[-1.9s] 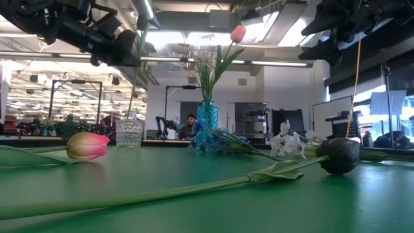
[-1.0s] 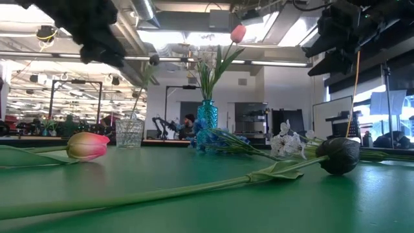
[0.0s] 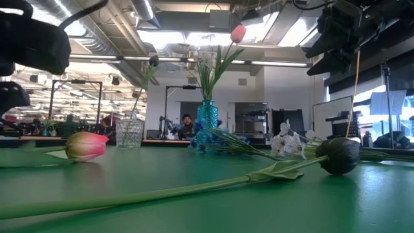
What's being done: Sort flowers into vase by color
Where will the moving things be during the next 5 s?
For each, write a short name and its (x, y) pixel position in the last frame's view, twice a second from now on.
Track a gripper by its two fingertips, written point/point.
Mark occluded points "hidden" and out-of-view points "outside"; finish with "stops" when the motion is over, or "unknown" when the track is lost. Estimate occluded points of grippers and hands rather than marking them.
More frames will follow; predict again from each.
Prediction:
pink and yellow tulip: (52, 151) (59, 151) (77, 47) (153, 22) (207, 17) (209, 23) (210, 25) (210, 25) hidden (266, 25) (241, 25)
robot's left gripper: outside outside (140, 3)/(140, 3) outside outside outside outside outside (175, 14)/(177, 4) (173, 53)/(175, 43) (172, 55)/(174, 47)
robot's right gripper: (306, 56)/(307, 73) (302, 51)/(303, 68) outside/(295, 2) outside outside outside outside outside outside (262, 27)/(262, 27) (223, 40)/(223, 40)

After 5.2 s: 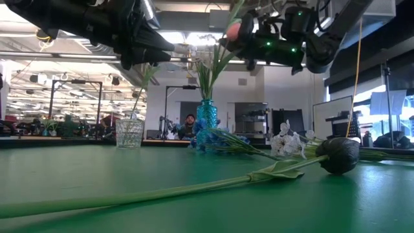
pink and yellow tulip: (230, 27) (228, 39) (227, 50) (226, 46) (232, 27) (232, 22) (246, 21) (252, 24) (254, 27) stops
blue glass vase: (207, 126) (195, 126) (179, 127) (180, 139) (186, 140) (188, 140) (188, 140) (188, 140) (184, 139) (193, 122) (206, 101)
pink tulip: (220, 67) (207, 70) (201, 78) (233, 138) (235, 138) (235, 138) (235, 138) (235, 138) (234, 138) (247, 115) (265, 87)
white flower sprig: (204, 77) (198, 78) (198, 83) (232, 131) (234, 131) (235, 132) (235, 132) (235, 132) (234, 133) (246, 109) (260, 79)
white flower sprig: (327, 148) (327, 148) (327, 148) (327, 148) (327, 148) (327, 148) (327, 148) (327, 148) (327, 148) (334, 148) (343, 148)
robot's left gripper: (171, 58)/(174, 49) (171, 58)/(174, 49) (171, 58)/(174, 49) (171, 58)/(174, 49) (162, 77)/(167, 74) (189, 85)/(192, 87) (189, 111)/(187, 117) (189, 118)/(184, 124) (187, 137)/(178, 144) (192, 141)/(186, 147) (203, 115)/(202, 118)
robot's right gripper: (219, 42)/(219, 42) (216, 53)/(216, 53) (214, 71)/(214, 71) (214, 69)/(214, 69) (222, 39)/(222, 40) outside outside outside outside outside outside

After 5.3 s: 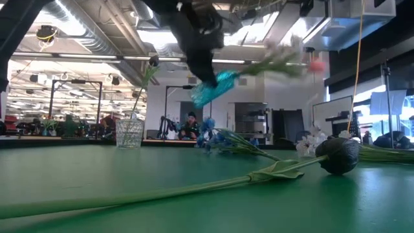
pink and yellow tulip: (254, 27) (252, 24) (250, 20) (248, 16) (242, 14) (236, 13) (230, 13) (217, 25) (201, 32) (186, 32) (171, 32)
blue glass vase: (214, 89) (216, 83) (218, 77) (219, 71) (221, 65) (223, 61) (223, 60) (213, 70) (197, 79) (179, 83) (162, 87)
pink tulip: (275, 69) (265, 53) (254, 37) (244, 21) (241, 17) (238, 13) (234, 13) (223, 21) (209, 27) (194, 27) (179, 27)
white flower sprig: (269, 61) (260, 47) (251, 33) (242, 19) (240, 15) (237, 12) (232, 12) (221, 21) (206, 28) (192, 27) (177, 27)
robot's left gripper: (214, 90)/(216, 87) (246, 79)/(249, 72) (225, 75)/(232, 68) (216, 70)/(227, 69) (218, 63)/(229, 62) (220, 56)/(231, 53) (220, 55)/(232, 51) (215, 64)/(226, 59) (187, 95)/(196, 90) (189, 106)/(200, 103) (160, 84)/(172, 81)
robot's right gripper: outside outside outside outside (238, 8)/(238, 8) (230, 29)/(230, 29) (227, 19)/(231, 22) outside outside outside outside/(258, 5)

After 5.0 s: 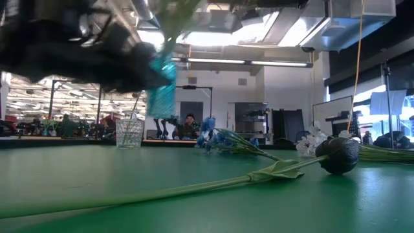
pink and yellow tulip: (171, 32) (127, 43) (116, 47) (113, 49) (113, 49) (114, 49) (116, 47) hidden hidden hidden hidden
blue glass vase: (162, 87) (116, 109) (111, 116) (109, 119) (110, 119) (111, 118) (114, 116) (147, 89) (189, 53) (194, 56) (203, 57)
pink tulip: (179, 27) (140, 40) (135, 43) (133, 44) (132, 43) (131, 42) (130, 41) hidden hidden hidden hidden
white flower sprig: (177, 27) (138, 43) (132, 47) (130, 47) (130, 46) (130, 45) (130, 43) hidden hidden hidden hidden
robot's left gripper: (160, 84)/(172, 81) (114, 106)/(125, 105) (101, 122)/(112, 119) (98, 153)/(107, 151) (99, 150)/(108, 146) (106, 145)/(118, 140) (117, 140)/(127, 137) (138, 109)/(147, 99) (198, 79)/(211, 71) (201, 78)/(214, 70) (194, 73)/(210, 65)
robot's right gripper: outside/(258, 5) outside/(258, 6) outside/(259, 11) outside/(259, 12) outside/(259, 11) outside/(244, 16) (203, 31)/(206, 47) (186, 20)/(191, 41) (183, 16)/(185, 41) (185, 24)/(187, 45) (191, 25)/(193, 44)

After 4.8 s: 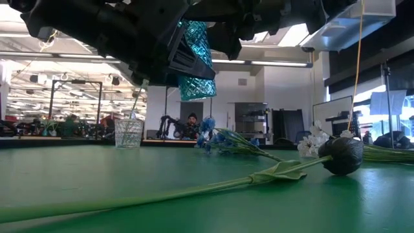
pink and yellow tulip: hidden (206, 13) (222, 13) (241, 32) (224, 66) (219, 77) (220, 78) (222, 78) (226, 77) stops
blue glass vase: (194, 58) (213, 56) (227, 53) (234, 81) (224, 115) (222, 125) (224, 126) (230, 126) stops
pink tulip: hidden (209, 12) (225, 12) (249, 28) (236, 61) (232, 71) (233, 72) (237, 70) (240, 70) stops
white flower sprig: hidden (207, 10) (224, 10) (250, 30) (235, 67) (230, 78) (231, 78) (234, 77) (239, 77) stops
robot's left gripper: (201, 79)/(213, 72) (182, 46)/(199, 34) (159, 48)/(170, 35) (154, 80)/(160, 63) (163, 86)/(169, 70) (162, 88)/(168, 73) stops
robot's right gripper: (185, 25)/(187, 45) (204, 24)/(208, 39) (222, 26)/(224, 38) (233, 59)/(237, 67) (218, 101)/(224, 107) (216, 111)/(222, 117) (217, 108)/(224, 115) (224, 108)/(231, 115) (225, 113)/(233, 119) (228, 122)/(239, 128) (238, 108)/(249, 116)

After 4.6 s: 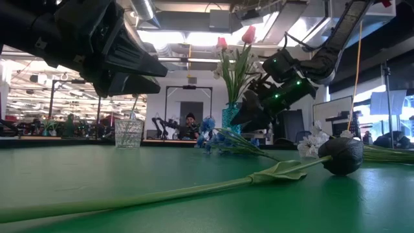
black tulip: (216, 183) (216, 183) (216, 183) (216, 183) (216, 183) (216, 183) (191, 157) (158, 120) hidden (107, 52) (82, 45)
robot's left gripper: (160, 89)/(165, 74) (160, 89)/(165, 74) (160, 91)/(165, 76) (160, 104)/(160, 87) (201, 103)/(208, 79) (202, 182)/(235, 201) (156, 208)/(158, 211) outside outside (147, 23)/(147, 23) (172, 27)/(172, 27)
robot's right gripper: (230, 123)/(242, 130) (242, 99)/(252, 109) (289, 78)/(298, 91) (342, 49)/(343, 82) outside/(340, 38) outside outside outside outside outside outside

